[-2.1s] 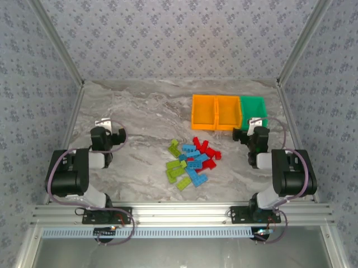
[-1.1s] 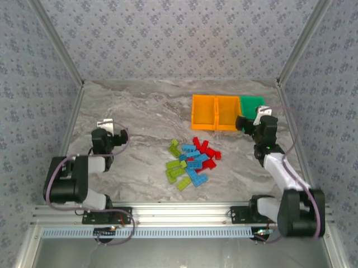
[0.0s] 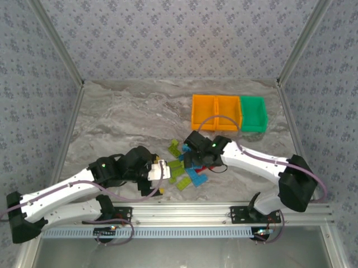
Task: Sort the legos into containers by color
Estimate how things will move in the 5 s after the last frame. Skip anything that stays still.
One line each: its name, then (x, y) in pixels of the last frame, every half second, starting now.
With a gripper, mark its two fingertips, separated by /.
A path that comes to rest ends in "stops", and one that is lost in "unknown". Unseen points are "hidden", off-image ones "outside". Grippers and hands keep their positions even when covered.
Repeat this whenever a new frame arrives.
long blue brick: (195, 165) hidden hidden hidden (252, 111) hidden (256, 114) stops
robot's left gripper: (160, 165)/(162, 188) (155, 166)/(156, 191) (154, 164)/(156, 189) (150, 153)/(157, 177) stops
robot's right gripper: (190, 162)/(210, 161) (186, 163)/(202, 163) (190, 158)/(202, 159) (244, 118)/(255, 125) (250, 104)/(260, 113) (246, 106)/(260, 115) (211, 159)/(226, 160) (217, 157)/(227, 158) (217, 156)/(222, 157) (217, 154)/(229, 156) (216, 152)/(226, 152)

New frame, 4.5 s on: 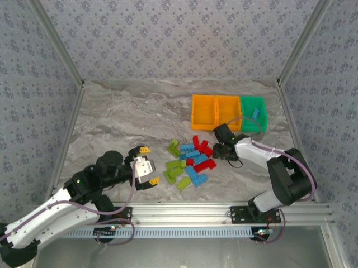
robot's left gripper: (151, 153)/(158, 176) (151, 153)/(158, 176) (151, 153)/(158, 176) (150, 152)/(158, 174) (144, 146)/(157, 164) (146, 139)/(166, 136) (164, 144)/(179, 140) (170, 145)/(178, 143) (168, 141)/(174, 140) (202, 110)/(208, 111) (201, 105)/(211, 107)
robot's right gripper: (217, 154)/(229, 156) (216, 152)/(226, 152) (217, 148)/(223, 148) (229, 113)/(235, 114) (228, 109)/(238, 110) (207, 157)/(225, 154) (208, 168)/(229, 164) (208, 167)/(229, 164) (206, 164)/(227, 162) (212, 157)/(233, 156) (217, 158)/(238, 158)

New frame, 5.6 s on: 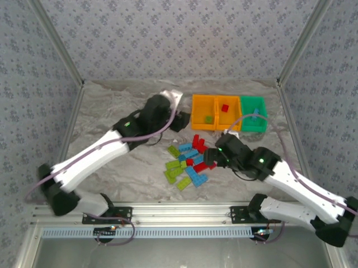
long red brick: (195, 141) (195, 141) (195, 142) (196, 138) (210, 128) (232, 116) (223, 115) stops
robot's left gripper: (176, 109)/(187, 114) (139, 143)/(153, 163) (145, 156)/(153, 179) (147, 155)/(155, 178) (154, 149)/(163, 173) (160, 148)/(169, 170) (151, 144)/(168, 155) (152, 151)/(169, 143) (163, 155)/(175, 145) (165, 155)/(172, 149) (170, 133)/(175, 131)
robot's right gripper: (208, 155)/(230, 156) (193, 140)/(208, 141) (191, 136)/(200, 136) (194, 139)/(198, 139) (211, 115)/(215, 116) (230, 112)/(235, 113) (228, 105)/(237, 107) (202, 141)/(218, 139) (204, 153)/(223, 150) (201, 159)/(220, 155) (202, 154)/(221, 151)

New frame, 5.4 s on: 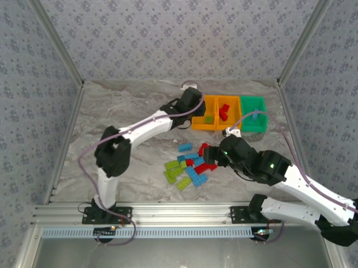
robot's left gripper: (195, 106)/(201, 105) (198, 104)/(209, 104) (174, 108)/(185, 112) (158, 154)/(166, 175) (161, 158)/(166, 183) (163, 151)/(173, 172) (150, 148)/(167, 158) (154, 147)/(171, 158) (153, 148)/(170, 159) (157, 150)/(172, 163) (170, 154)/(182, 169)
robot's right gripper: (207, 151)/(227, 150) (209, 154)/(230, 154) (210, 160)/(229, 159) (208, 155)/(222, 154) (208, 152)/(213, 151) (227, 124)/(233, 124) (225, 112)/(234, 113) (213, 130)/(227, 133) (197, 146)/(210, 148) (203, 146)/(207, 147) (228, 116)/(232, 117)

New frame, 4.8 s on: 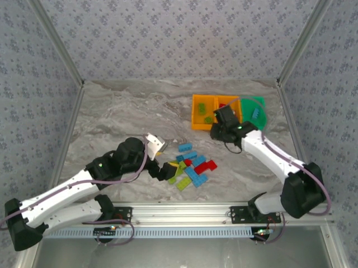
long blue brick: (185, 147) (185, 147) (185, 147) (185, 147) (185, 147) (185, 147) hidden hidden (250, 117) (250, 120) (249, 121)
robot's left gripper: (164, 152)/(178, 166) (172, 156)/(184, 171) (167, 154)/(182, 164) (173, 144)/(191, 151) (164, 139)/(182, 149) (144, 148)/(159, 164) (146, 151)/(160, 168) (167, 145)/(179, 162) (172, 147)/(187, 162) (168, 150)/(184, 162) (179, 147)/(190, 154)
robot's right gripper: (215, 132)/(219, 133) (230, 107)/(235, 108) (228, 105)/(240, 107) (215, 144)/(232, 143) (196, 157)/(214, 154) (173, 146)/(191, 141) (180, 148)/(191, 145) (227, 110)/(239, 113) (248, 107)/(260, 114) (245, 103)/(260, 112) (218, 150)/(236, 152)

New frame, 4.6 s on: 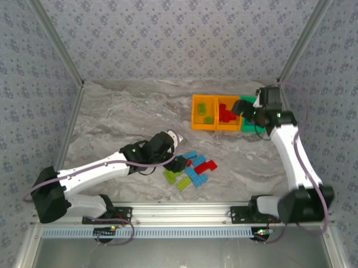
long blue brick: (190, 155) hidden hidden hidden hidden hidden hidden hidden (256, 121) stops
small red brick: (188, 162) (188, 162) (192, 164) stops
robot's left gripper: (168, 149)/(184, 160) (183, 148)/(192, 155) (189, 152)/(194, 156) (191, 154)/(194, 156) (226, 121)/(229, 124) (250, 109)/(253, 111) (246, 105)/(252, 108) (241, 101)/(249, 105) (192, 104)/(203, 112) (159, 144)/(168, 168) (155, 154)/(161, 178)
robot's right gripper: (236, 109)/(252, 116) (221, 154)/(239, 156) (223, 156)/(242, 158) (223, 156)/(242, 159) (237, 149)/(256, 155) (239, 149)/(259, 156) (239, 151)/(259, 158) (242, 154)/(261, 161) (229, 161)/(248, 166) (215, 168)/(228, 167) (208, 168)/(219, 166)

